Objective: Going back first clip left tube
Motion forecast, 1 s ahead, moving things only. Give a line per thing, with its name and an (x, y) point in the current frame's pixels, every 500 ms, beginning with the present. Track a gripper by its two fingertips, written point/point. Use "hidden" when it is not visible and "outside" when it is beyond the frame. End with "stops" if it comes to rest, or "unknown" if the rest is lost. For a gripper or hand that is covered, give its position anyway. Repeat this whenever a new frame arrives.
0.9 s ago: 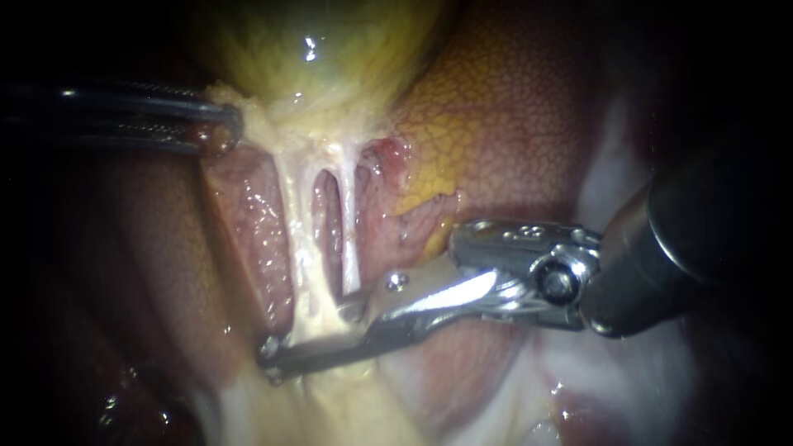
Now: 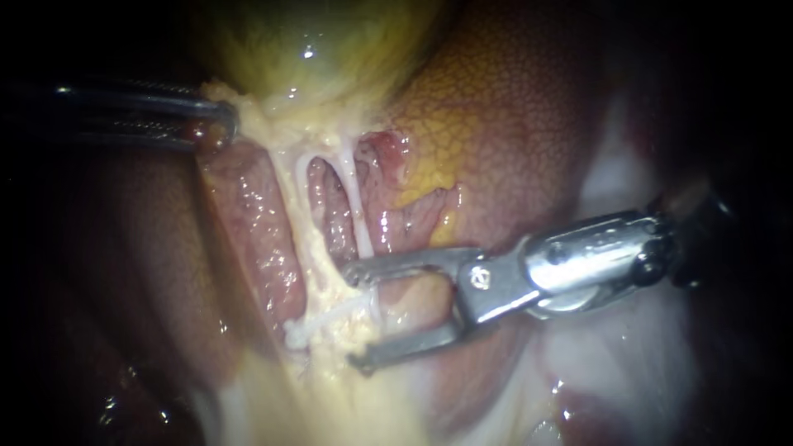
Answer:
gallbladder with attached tubes: (312, 84) (312, 84) (329, 86)
left gripper: (235, 113)/(230, 134) (235, 113)/(230, 134) (262, 122)/(257, 143)
right gripper: (347, 271)/(353, 362) (436, 237)/(444, 337) (477, 221)/(486, 323)

